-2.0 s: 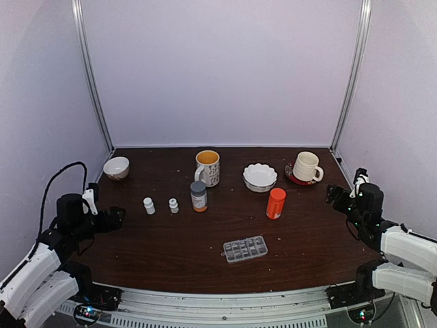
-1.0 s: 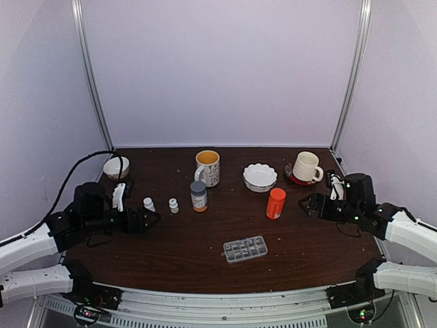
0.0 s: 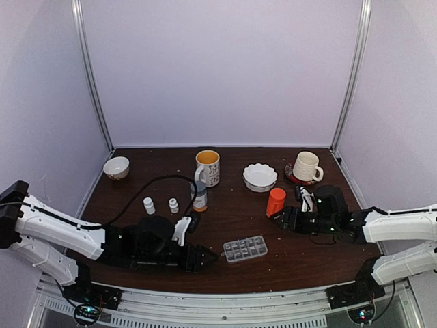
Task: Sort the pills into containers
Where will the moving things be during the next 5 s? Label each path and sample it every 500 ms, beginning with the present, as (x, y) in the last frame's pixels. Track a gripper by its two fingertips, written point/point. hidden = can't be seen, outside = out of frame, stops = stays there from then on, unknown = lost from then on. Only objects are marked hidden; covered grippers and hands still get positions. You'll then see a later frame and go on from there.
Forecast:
robot's left gripper: (205, 253)/(217, 257) (234, 269)/(234, 270) (236, 275)/(236, 275) (228, 260)/(228, 260) (233, 242)/(234, 243) (220, 238)/(226, 239) (192, 214)/(217, 217) (208, 236)/(230, 238) (227, 251)/(242, 252) (234, 249)/(245, 248) (237, 247)/(243, 246)
robot's right gripper: (270, 219)/(281, 222) (258, 225)/(261, 226) (251, 231)/(254, 231) (253, 243)/(257, 242) (257, 260)/(261, 260) (265, 252)/(269, 253) (263, 246)/(268, 247) (260, 245)/(267, 246) (257, 246)/(263, 248) (254, 251)/(260, 253) (255, 250)/(261, 253)

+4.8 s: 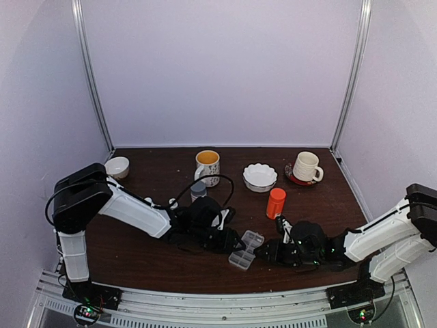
clear plastic pill organizer: (247, 249) (247, 249) (248, 249) (247, 248) (247, 247) (247, 246) (247, 246) (247, 242) (247, 234) (247, 227) (247, 221)
robot's left gripper: (236, 248)/(244, 247) (237, 246)/(240, 245) (238, 245)/(239, 245) (236, 244)/(237, 243) (236, 243)/(237, 242) (236, 243)/(237, 242) (236, 243)/(237, 243) (235, 242)/(238, 241) (220, 245)/(230, 241) (227, 223)/(232, 217) (236, 224)/(244, 220)
robot's right gripper: (255, 251)/(260, 253) (258, 250)/(264, 252) (256, 252)/(262, 256) (251, 249)/(259, 255) (251, 246)/(260, 253) (251, 248)/(255, 253) (253, 250)/(256, 252) (254, 247)/(256, 250) (255, 236)/(257, 237) (259, 226)/(260, 228) (257, 225)/(258, 227)

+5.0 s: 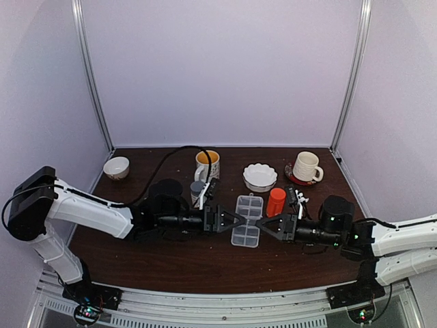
clear plastic pill organizer: (247, 221) (248, 220) (248, 219) (251, 217) (251, 214) (253, 212) (258, 212) (260, 214) (260, 214) (258, 213) (259, 210)
robot's left gripper: (235, 224)/(244, 221) (243, 224)/(247, 222) (247, 222)/(249, 221) (250, 222)/(251, 221) (248, 221)/(249, 220) (257, 216)/(257, 215) stops
robot's right gripper: (257, 225)/(258, 227) (256, 223)/(257, 224) (257, 222)/(258, 223) (266, 223)/(265, 224) (277, 216)/(274, 216) (271, 211)/(268, 212) (274, 211)/(271, 212) (275, 215)/(274, 215) (275, 216)/(274, 216) (280, 216)/(281, 217) (287, 214)/(291, 214)

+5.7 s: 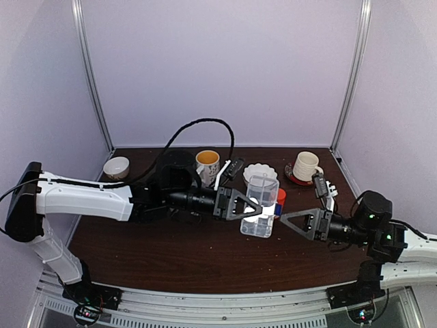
clear plastic pill organizer: (259, 207) (260, 209) (261, 210) (260, 210) (256, 214) (254, 211) (254, 211) (251, 216) (244, 235) (243, 241) (245, 242)
robot's left gripper: (259, 211)/(261, 210) (260, 214)/(262, 213) (259, 215)/(261, 214) (259, 215)/(261, 215) (255, 219)/(257, 218) (253, 215)/(255, 214) (253, 215)/(255, 214) (251, 219)/(254, 217) (239, 237)/(245, 235) (225, 248)/(238, 246) (219, 245)/(240, 250)
robot's right gripper: (281, 219)/(280, 219) (279, 217)/(278, 217) (278, 215)/(277, 216) (282, 213)/(279, 214) (287, 214)/(287, 214) (284, 212)/(282, 212) (271, 215)/(270, 215) (270, 216)/(270, 216) (259, 236)/(259, 236) (248, 247)/(248, 247) (247, 242)/(247, 242)

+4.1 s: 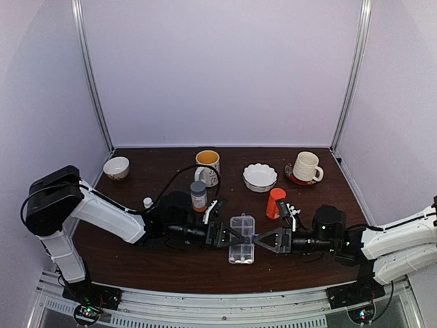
clear plastic pill organizer: (242, 240) (244, 241) (246, 242) (246, 242) (245, 241) (244, 242) (244, 244) (245, 247) (247, 250) (244, 248) (241, 244)
robot's left gripper: (236, 243)/(243, 240) (218, 247)/(234, 247) (220, 244)/(242, 250) (226, 245)/(246, 252) (227, 248)/(249, 256) (228, 252)/(247, 257) (228, 255)/(245, 260) (229, 258)/(246, 263) (231, 257)/(249, 262) (220, 250)/(239, 254) (222, 249)/(238, 252)
robot's right gripper: (254, 241)/(254, 241) (247, 247)/(247, 247) (247, 242)/(247, 242) (248, 240)/(248, 240) (249, 240)/(249, 240) (248, 239)/(248, 239) (244, 238)/(249, 242) (241, 237)/(249, 245) (242, 236)/(249, 246) (243, 237)/(249, 247) (246, 239)/(252, 247)

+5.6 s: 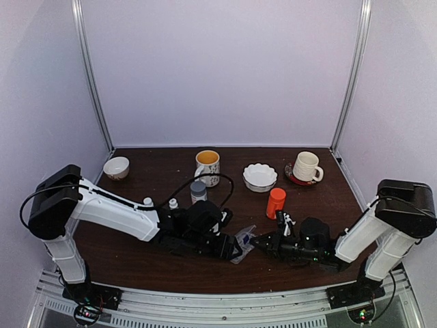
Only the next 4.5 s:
clear plastic pill organizer: (242, 244) (242, 244) (241, 247) (238, 247) (238, 247) (235, 245) (232, 242) (231, 241) stops
robot's left gripper: (225, 250)/(240, 253) (226, 251)/(243, 253) (221, 249)/(242, 254) (222, 240)/(245, 249) (217, 239)/(239, 250) (205, 232)/(226, 241) (199, 232)/(219, 235) (199, 236)/(217, 239) (197, 233)/(217, 237) (214, 226)/(223, 228)
robot's right gripper: (251, 241)/(251, 241) (248, 243)/(248, 243) (247, 246)/(247, 246) (245, 244)/(246, 245) (240, 238)/(245, 244) (239, 239)/(245, 244) (244, 244)/(244, 244) stops

